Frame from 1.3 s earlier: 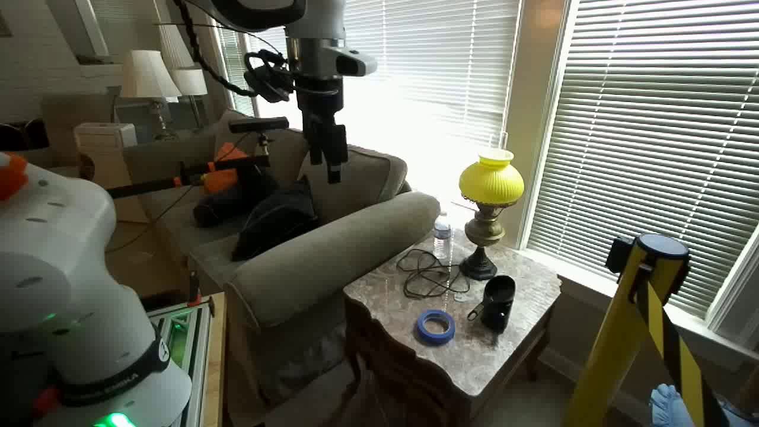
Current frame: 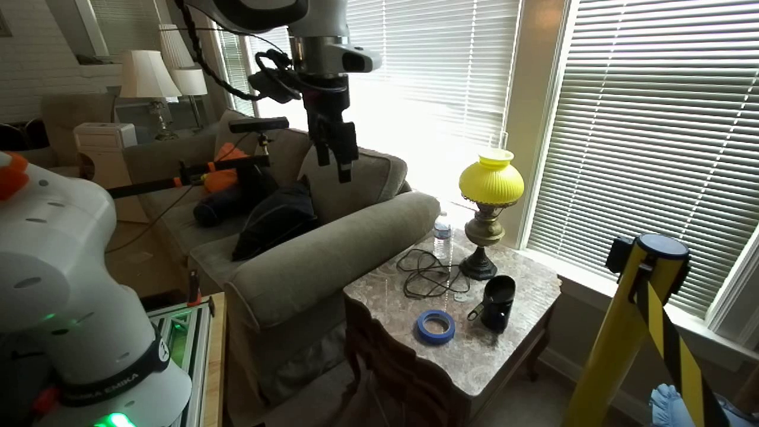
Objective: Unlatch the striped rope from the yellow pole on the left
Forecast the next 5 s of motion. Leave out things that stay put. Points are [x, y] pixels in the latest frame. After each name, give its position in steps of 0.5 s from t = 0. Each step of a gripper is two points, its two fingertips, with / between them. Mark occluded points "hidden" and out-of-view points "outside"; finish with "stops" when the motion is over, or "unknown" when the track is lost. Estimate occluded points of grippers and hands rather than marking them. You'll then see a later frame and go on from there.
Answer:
gripper: [346, 183]/[326, 168] [424, 190]/[384, 182] [493, 211]/[444, 202] [547, 235]/[496, 219] [572, 252]/[519, 232] [597, 251]/[540, 229] [657, 276]/[589, 251] [675, 299]/[607, 271] [662, 292]/[629, 278] [653, 283]/[627, 273] [650, 288]/[625, 278]

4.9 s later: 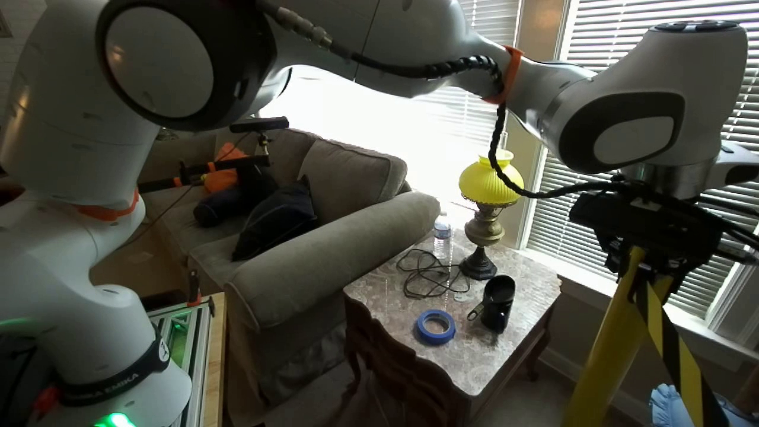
yellow and black striped belt: [680, 359] [688, 355] [696, 351] [722, 286] [720, 347] [702, 402] hidden hidden hidden hidden hidden
gripper: [651, 287]/[625, 277] [647, 289]/[634, 283] [657, 268]/[643, 263] [697, 230]/[680, 225] [705, 307]/[685, 300] [703, 385]/[683, 378] outside outside/[717, 407] [720, 338]/[630, 306] [683, 295]/[608, 258] [638, 247]/[579, 215]

